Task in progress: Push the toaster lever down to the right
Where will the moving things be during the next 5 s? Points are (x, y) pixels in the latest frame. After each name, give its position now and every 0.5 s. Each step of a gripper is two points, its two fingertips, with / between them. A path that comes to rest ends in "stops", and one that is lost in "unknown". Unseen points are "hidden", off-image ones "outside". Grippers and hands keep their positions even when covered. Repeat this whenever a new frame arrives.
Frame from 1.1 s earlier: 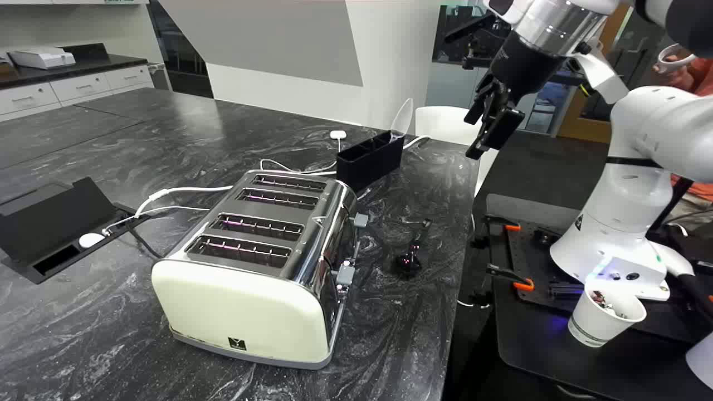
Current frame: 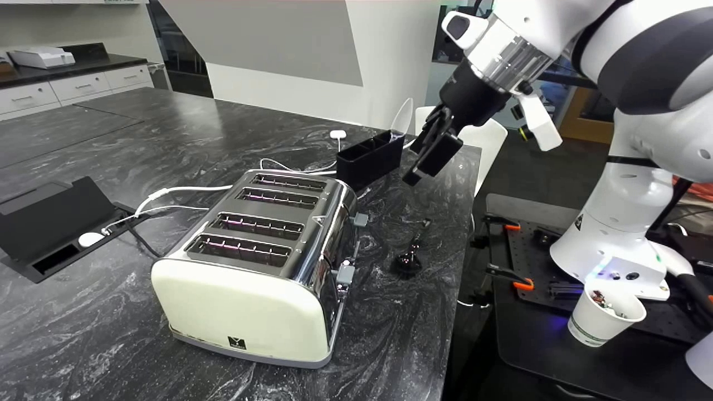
grey toaster lever: (361, 219) (361, 219) (361, 219) (361, 220) (361, 226) (362, 233) (362, 241) stops
gripper: (413, 151)/(408, 180) (386, 180)/(379, 199) (366, 209)/(366, 210) (362, 216)/(361, 216) (359, 217)/(359, 217) (357, 230)/(357, 230) (356, 239)/(356, 239) (357, 243)/(357, 244) (354, 235)/(354, 235) (371, 207)/(371, 207) (426, 131)/(426, 132)

